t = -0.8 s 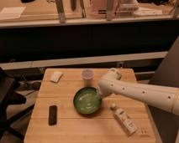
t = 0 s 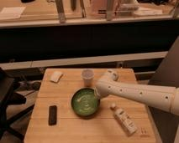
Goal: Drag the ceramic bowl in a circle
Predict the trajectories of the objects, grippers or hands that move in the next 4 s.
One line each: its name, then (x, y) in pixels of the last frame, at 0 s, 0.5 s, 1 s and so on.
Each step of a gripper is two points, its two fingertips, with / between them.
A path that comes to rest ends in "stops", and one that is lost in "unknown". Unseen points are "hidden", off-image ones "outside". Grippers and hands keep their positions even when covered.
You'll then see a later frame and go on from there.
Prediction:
green ceramic bowl: (86, 102) (86, 102) (86, 102) (83, 106) (84, 110) (88, 112) (87, 111) (84, 109) (84, 108)
robot's right gripper: (100, 99)/(99, 99) (100, 98)/(99, 99) (101, 98)/(100, 98) (100, 99)/(99, 99) (97, 108)/(96, 108) (105, 107)/(104, 107) (100, 106)/(99, 106) (100, 104)/(99, 105) (99, 103)/(98, 103)

